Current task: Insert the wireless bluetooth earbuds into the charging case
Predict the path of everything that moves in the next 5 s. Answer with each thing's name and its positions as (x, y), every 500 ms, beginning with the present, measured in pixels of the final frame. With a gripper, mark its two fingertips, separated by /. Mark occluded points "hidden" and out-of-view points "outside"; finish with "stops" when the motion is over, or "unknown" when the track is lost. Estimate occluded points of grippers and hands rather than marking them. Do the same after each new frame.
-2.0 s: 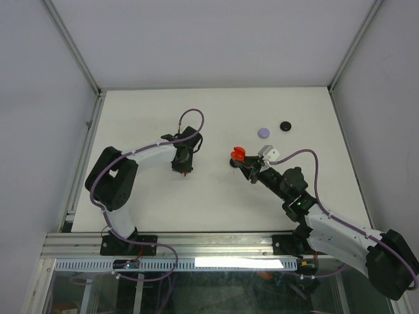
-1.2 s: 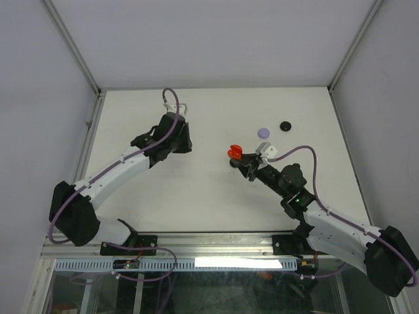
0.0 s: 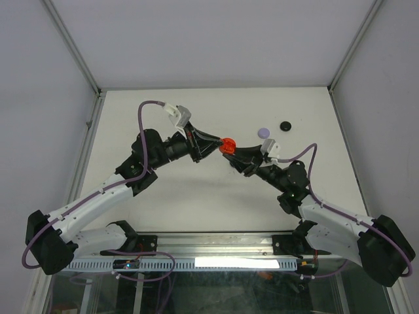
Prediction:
red charging case: (227, 145) (228, 145) (227, 146) (226, 146) (226, 145) (226, 145) (221, 147) (215, 150) (215, 158) (233, 160) (248, 166)
robot's left gripper: (222, 140)/(223, 142) (224, 143)/(225, 144) (220, 137)/(222, 139) (223, 141)/(224, 143) (222, 142)/(224, 144) (214, 143)/(224, 154) (203, 136)/(213, 148) (216, 144)/(220, 154) (218, 146)/(219, 158) (182, 134)/(201, 140) (152, 137)/(177, 141)
robot's right gripper: (224, 152)/(227, 148) (224, 151)/(226, 147) (223, 152)/(225, 148) (223, 152)/(225, 148) (223, 152)/(225, 148) (223, 152)/(225, 148) (221, 153)/(223, 149) (213, 157)/(214, 153) (212, 162)/(214, 158) (231, 165)/(234, 163) (247, 170)/(250, 170)

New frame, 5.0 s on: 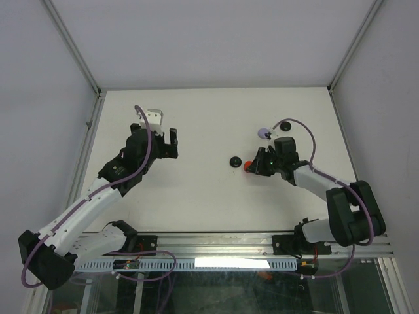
purple charging case: (263, 133) (263, 133) hidden hidden (263, 134) (255, 139) (235, 147) (215, 154) (208, 155) (206, 152) (203, 149)
robot's left gripper: (152, 138)/(177, 141) (148, 139)/(173, 142) (146, 139)/(171, 141) (146, 139)/(171, 142) (146, 139)/(171, 142) (158, 142)/(181, 146) (180, 139)/(198, 145) (199, 150)/(208, 152) (206, 152)/(212, 154) (209, 158)/(211, 159) (203, 152)/(205, 153)
robot's right gripper: (247, 170)/(250, 171) (243, 167)/(251, 169) (254, 143)/(268, 143) (256, 134)/(271, 135) (259, 131)/(269, 133) (249, 138)/(259, 136) (228, 146)/(234, 137) (211, 162)/(212, 148) (206, 165)/(206, 151) (206, 163)/(206, 150) (214, 162)/(218, 140)

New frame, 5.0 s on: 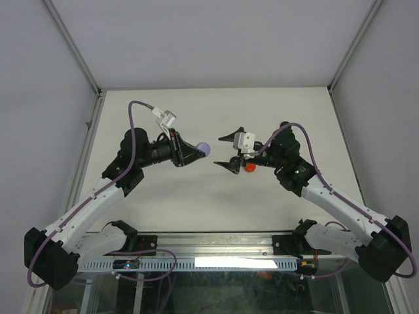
purple charging case: (203, 149) (201, 148) (203, 151) (204, 153) (204, 158) (204, 158) (205, 157) (205, 157) (205, 157) stops
robot's left gripper: (203, 152)/(205, 153) (201, 150)/(203, 153) (203, 151)/(204, 155) (205, 153)/(206, 156) (202, 151)/(205, 161) (202, 154)/(204, 158) (203, 152)/(204, 156) (203, 152)/(204, 156) (201, 152)/(203, 157) (198, 146)/(204, 158) (193, 139)/(203, 150)
robot's right gripper: (214, 162)/(218, 140) (210, 159)/(212, 145) (207, 154)/(207, 147) (207, 153)/(207, 150) (207, 159)/(207, 155) (207, 160)/(206, 156) (203, 165)/(202, 160) (203, 164)/(202, 159) (202, 164)/(201, 159) (201, 166)/(200, 161) (200, 169)/(199, 164)

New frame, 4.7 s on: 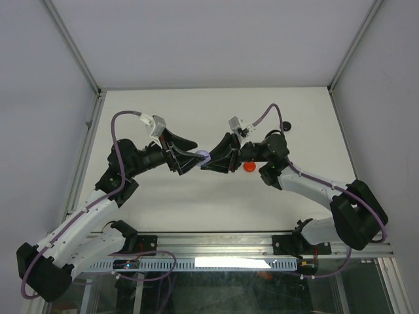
purple charging case: (203, 158) (202, 161) (209, 162) (214, 162) (216, 163) (217, 164) (218, 164) (218, 164) (218, 165) (216, 162) (215, 154)
purple earbud: hidden hidden hidden hidden (136, 166) (136, 166) (136, 166) (136, 166) (136, 166) (145, 155) (165, 143)
robot's left gripper: (196, 144)/(204, 155) (192, 139)/(203, 151) (171, 143)/(189, 145) (143, 158)/(159, 153) (130, 164)/(142, 159) (130, 165)/(138, 162) (133, 166)/(139, 163) (133, 165)/(138, 163) (134, 163)/(137, 162) (139, 152)/(142, 151) (164, 138)/(167, 138)
robot's right gripper: (200, 166)/(200, 162) (201, 169)/(200, 165) (207, 169)/(208, 164) (213, 169)/(214, 165) (215, 171)/(217, 166) (216, 172)/(218, 167) (217, 171)/(218, 167) (217, 172)/(218, 167) (217, 172)/(218, 168) (215, 172)/(216, 167) (212, 161)/(214, 156)

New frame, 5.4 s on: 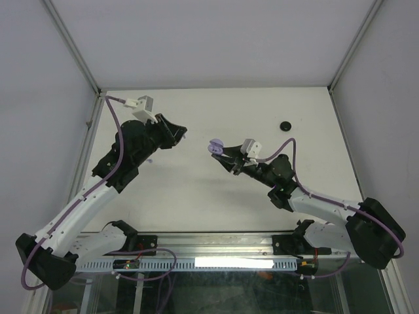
purple charging case: (215, 147) (219, 143) (222, 140) (225, 137) (226, 137) (226, 138) (227, 138) (230, 141) (231, 144) (233, 146) (235, 146)
purple earbud: (185, 134) hidden hidden hidden hidden hidden hidden (227, 142) (228, 145) (230, 146) (231, 147)
robot's left gripper: (183, 129)/(185, 128) (202, 127)/(205, 127) (215, 133)/(218, 133) (218, 130)/(222, 130) (221, 132)/(224, 133) (220, 135)/(224, 135) (211, 135)/(226, 136) (178, 135)/(195, 132) (149, 150)/(165, 146) (147, 156)/(160, 154) (146, 159)/(161, 157)
robot's right gripper: (212, 153)/(215, 148) (217, 143)/(220, 139) (219, 141)/(222, 137) (219, 142)/(223, 138) (220, 142)/(224, 138) (220, 143)/(224, 139) (222, 143)/(226, 140) (225, 147)/(229, 143) (226, 149)/(230, 146) (229, 151)/(233, 148) (230, 151)/(234, 148)

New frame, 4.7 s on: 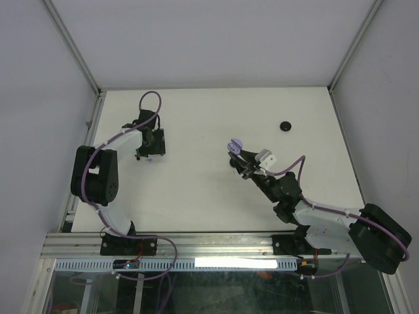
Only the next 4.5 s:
purple charging case: (234, 146) (235, 147) (236, 147) (236, 147) (236, 147) (235, 147) (234, 146) (231, 144) (228, 141) (227, 140)
purple earbud: (149, 160) (150, 161) hidden (166, 167) (168, 164) (172, 159) (175, 153) (189, 147) (210, 141) (224, 138)
robot's left gripper: (148, 156)/(161, 154) (148, 162)/(161, 161) (170, 169)/(181, 168) (163, 161)/(174, 161) (164, 165)/(171, 165) (167, 166)/(171, 166) (170, 157)/(172, 157) (187, 134)/(190, 134) (211, 132)/(214, 133) (221, 131)/(224, 132)
robot's right gripper: (230, 151)/(234, 148) (231, 151)/(235, 148) (231, 151)/(235, 148) (231, 152)/(235, 149) (232, 152)/(236, 149) (232, 152)/(236, 149) (231, 153)/(235, 149) (225, 148)/(229, 144) (222, 144)/(226, 141) (221, 145)/(225, 141)

